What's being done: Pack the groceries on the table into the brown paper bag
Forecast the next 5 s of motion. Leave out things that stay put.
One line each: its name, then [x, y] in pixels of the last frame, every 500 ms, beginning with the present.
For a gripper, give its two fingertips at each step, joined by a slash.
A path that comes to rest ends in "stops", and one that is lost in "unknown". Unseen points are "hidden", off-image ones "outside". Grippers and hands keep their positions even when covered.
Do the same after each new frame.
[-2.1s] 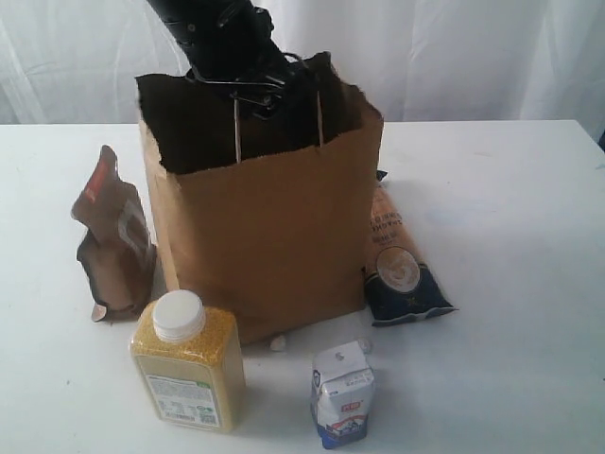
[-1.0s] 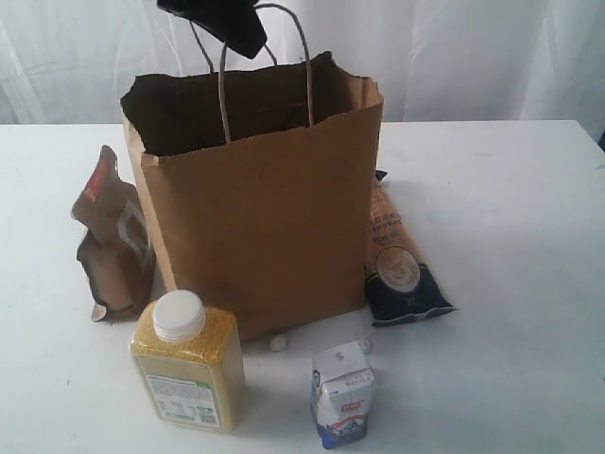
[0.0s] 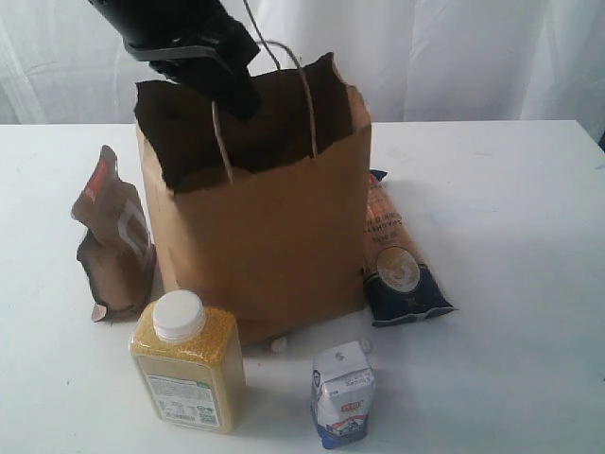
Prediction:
yellow grain jar with white cap: [188, 363] [188, 363] [188, 363] [188, 363] [188, 363] [188, 363] [188, 363] [188, 363] [188, 363] [189, 377] [191, 384]
robot's left gripper: [246, 107]/[260, 111] [227, 93]/[276, 106] [182, 15]/[234, 23] outside outside/[1, 358] [105, 290]/[118, 373] [163, 279]/[162, 378] [183, 283]/[184, 377] [194, 300]/[195, 392] [203, 331]/[204, 395] [199, 336]/[219, 387]

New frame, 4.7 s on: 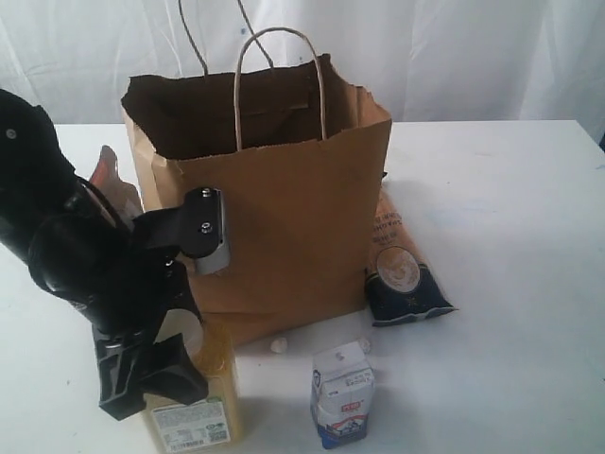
yellow grain jar with white cap: [189, 382] [192, 385] [166, 396] [120, 397] [56, 383] [19, 353] [13, 323] [18, 327] [48, 348] [57, 363] [55, 368]
robot's left gripper: [202, 336]/[210, 396] [198, 338]/[219, 389] [164, 361]/[185, 412] [109, 347]/[129, 405] [54, 339]/[82, 398] outside/[27, 340] outside/[16, 293] outside/[30, 299] [25, 306]/[67, 331] [38, 320]/[71, 353] [40, 326]/[73, 359]

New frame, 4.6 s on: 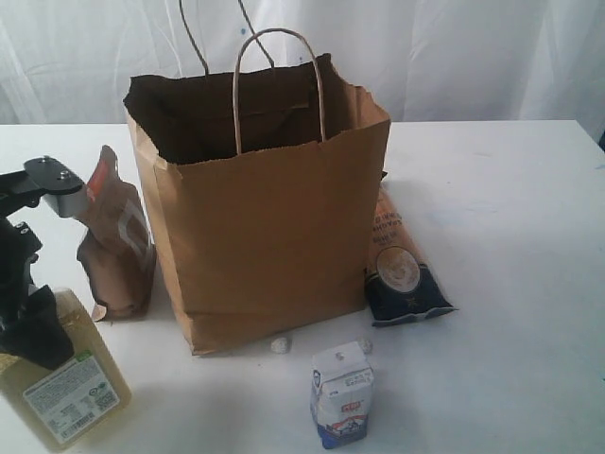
yellow grain jar with white cap: [58, 365] [55, 369] [52, 373] [50, 376] [50, 376] [35, 341] [57, 183] [98, 42] [176, 82] [206, 101] [223, 114]
robot's left gripper: [40, 321]/[73, 354] [42, 330]/[74, 363] [37, 329]/[71, 370] [34, 332]/[78, 376] [31, 347]/[80, 390] [24, 355]/[63, 392] outside/[35, 87] outside/[98, 3] [150, 47]/[191, 74] [189, 105]/[223, 137] [219, 118]/[251, 149]

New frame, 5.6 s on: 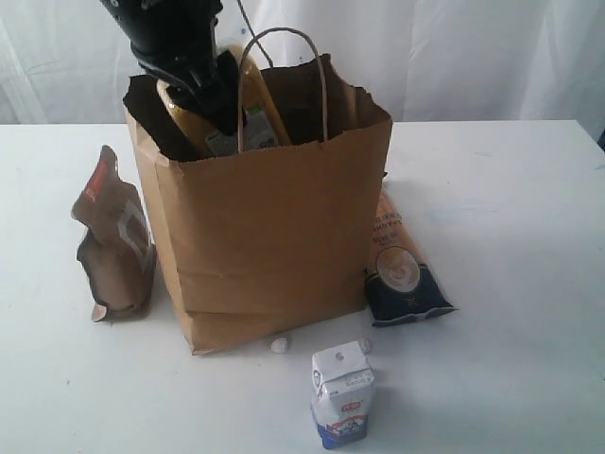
yellow grain jar with white cap: [227, 119] [220, 123] [253, 106] [257, 141] [239, 177] [241, 184] [236, 160] [217, 217] [216, 222] stops
small white ball: [279, 344] [279, 344] [279, 344] [279, 344] [282, 345] [282, 345] [282, 345] [287, 357] stops
robot's left gripper: [215, 91]/[248, 124] [207, 93]/[239, 127] [235, 80]/[266, 116] [246, 128]/[274, 165] [234, 150]/[259, 189] [236, 157]/[262, 195] [230, 143]/[259, 180] [218, 120]/[263, 169] [210, 108]/[256, 159] [165, 44]/[216, 100] outside/[199, 54]

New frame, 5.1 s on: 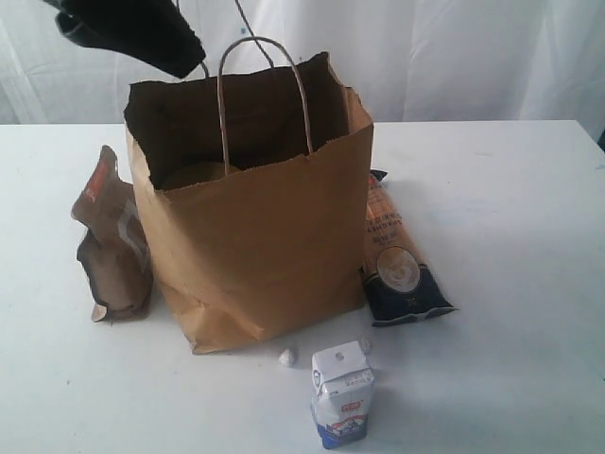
robot's left gripper: [145, 7]/[201, 59] [132, 137]/[166, 190] [167, 160]/[192, 214] [192, 208]/[203, 235] [203, 186]/[208, 194] [187, 150]/[225, 203] [70, 62]/[75, 65] outside outside outside outside

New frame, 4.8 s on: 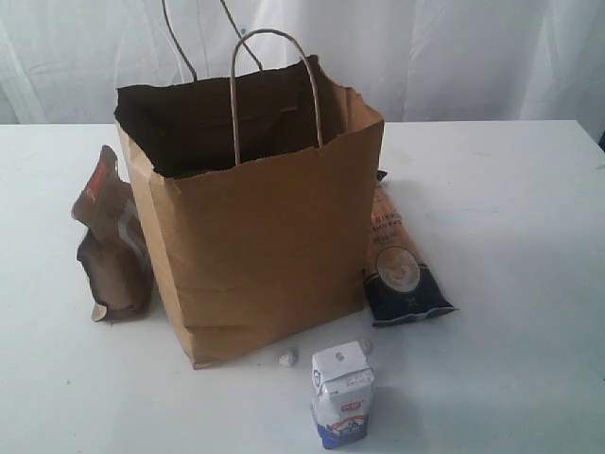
robot's right gripper: outside outside outside outside outside outside outside outside outside [461, 323]/[515, 292] [413, 329]/[474, 293]

